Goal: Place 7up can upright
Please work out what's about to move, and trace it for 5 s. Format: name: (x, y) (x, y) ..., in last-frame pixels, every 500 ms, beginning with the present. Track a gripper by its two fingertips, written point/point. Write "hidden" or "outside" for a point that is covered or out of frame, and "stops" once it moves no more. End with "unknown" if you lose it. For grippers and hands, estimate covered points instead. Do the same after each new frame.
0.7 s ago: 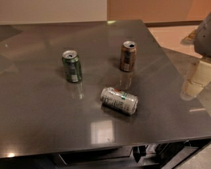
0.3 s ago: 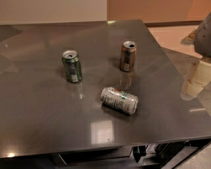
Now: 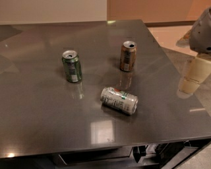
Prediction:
silver 7up can: (119, 101) (119, 101) (119, 101) (119, 101) (119, 101) (119, 101) (119, 101) (119, 101) (119, 99) (120, 93) (122, 85)
robot gripper with beige fingers: (183, 96)/(178, 44) (159, 94)/(157, 49) (137, 101)/(139, 57) (120, 111)/(124, 70) (113, 116)/(120, 78) (110, 119)/(118, 82) (110, 120)/(117, 85) (113, 112)/(118, 91) (113, 107)/(118, 91) (114, 101)/(119, 86) (116, 93)/(120, 79)

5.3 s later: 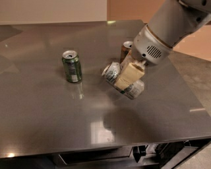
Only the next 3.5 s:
silver 7up can: (123, 80) (121, 83) (120, 86) (119, 90) (119, 96) (120, 99) (120, 100) (120, 105)
robot gripper with beige fingers: (118, 88)/(120, 74) (117, 91)/(118, 76) (116, 94)/(117, 78) (116, 98)/(116, 82) (117, 104)/(117, 86) (118, 107)/(119, 89) (119, 109)/(119, 91) (118, 115)/(120, 92)

